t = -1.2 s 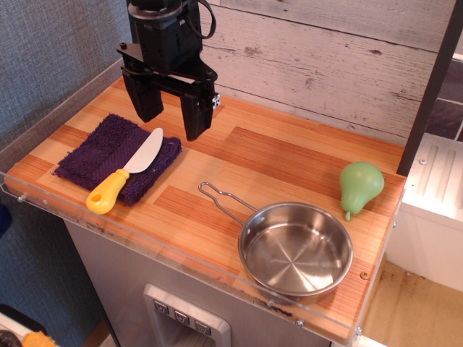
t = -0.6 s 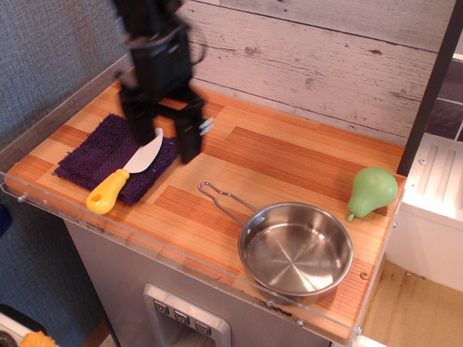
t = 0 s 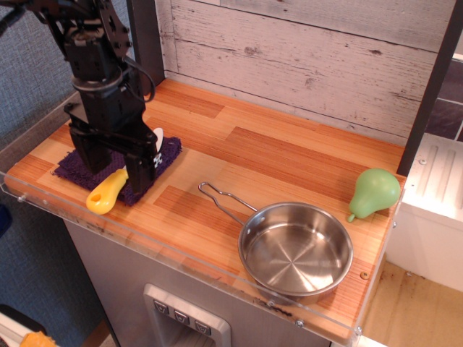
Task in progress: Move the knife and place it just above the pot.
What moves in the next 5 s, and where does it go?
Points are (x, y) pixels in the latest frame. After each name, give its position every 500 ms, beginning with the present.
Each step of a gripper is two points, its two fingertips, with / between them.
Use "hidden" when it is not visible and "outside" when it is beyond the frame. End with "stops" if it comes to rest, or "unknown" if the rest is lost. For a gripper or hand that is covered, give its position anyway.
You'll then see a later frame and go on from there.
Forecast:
toy knife with yellow handle: (124, 173) (124, 173) (120, 172) (114, 170) (110, 172) (109, 172) (120, 170) (135, 152) (193, 98) (273, 126) (293, 147)
black robot gripper: (98, 171)/(140, 191) (72, 193)/(113, 213) (72, 203)/(101, 216) (77, 206)/(99, 216) (74, 199)/(115, 218) (82, 195)/(124, 214) (93, 197)/(127, 212) (103, 183)/(130, 195) (160, 130)/(191, 143) (241, 153)/(268, 166) (260, 168)/(295, 184)

